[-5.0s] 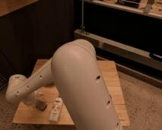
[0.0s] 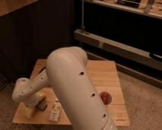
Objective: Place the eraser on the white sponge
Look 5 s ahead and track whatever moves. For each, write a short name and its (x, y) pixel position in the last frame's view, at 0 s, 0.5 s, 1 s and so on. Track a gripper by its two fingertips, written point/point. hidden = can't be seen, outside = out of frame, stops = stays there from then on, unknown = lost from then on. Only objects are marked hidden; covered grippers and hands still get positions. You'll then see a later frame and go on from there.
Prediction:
dark gray eraser: (41, 106) (41, 106) (40, 107) (40, 108) (40, 108) (40, 108) (40, 109) (40, 109) stops
robot's right gripper: (29, 116)/(42, 97) (31, 114)/(40, 100) (32, 112)/(38, 103) (34, 110)/(37, 105) (34, 110)/(37, 105) (33, 110)/(37, 105) (33, 110)/(36, 105) stops

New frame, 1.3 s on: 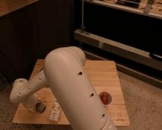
dark gray eraser: (40, 107) (40, 108) (40, 108) (40, 108) (40, 109) (40, 109) (40, 109) (39, 110) (35, 107) (29, 101) (24, 97)
robot's right gripper: (34, 109)/(37, 104) (34, 110)/(37, 105) (33, 110)/(37, 105) (33, 110)/(37, 105) (33, 110)/(36, 105) (33, 110)/(36, 105) (33, 111)/(36, 106) (33, 111)/(36, 106) (28, 109)/(31, 104) (20, 103)/(24, 98) (17, 98)/(21, 93)

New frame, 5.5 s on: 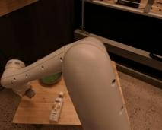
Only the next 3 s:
dark gray eraser: (30, 93) (32, 88) (36, 83) (45, 74) (56, 67) (66, 67) (76, 66)
robot's right gripper: (22, 94)/(26, 89) (25, 88)/(30, 83) (28, 82)/(33, 78) (39, 72)/(44, 69) (50, 63)/(56, 61) (64, 62)/(70, 60) (72, 61)/(77, 60)

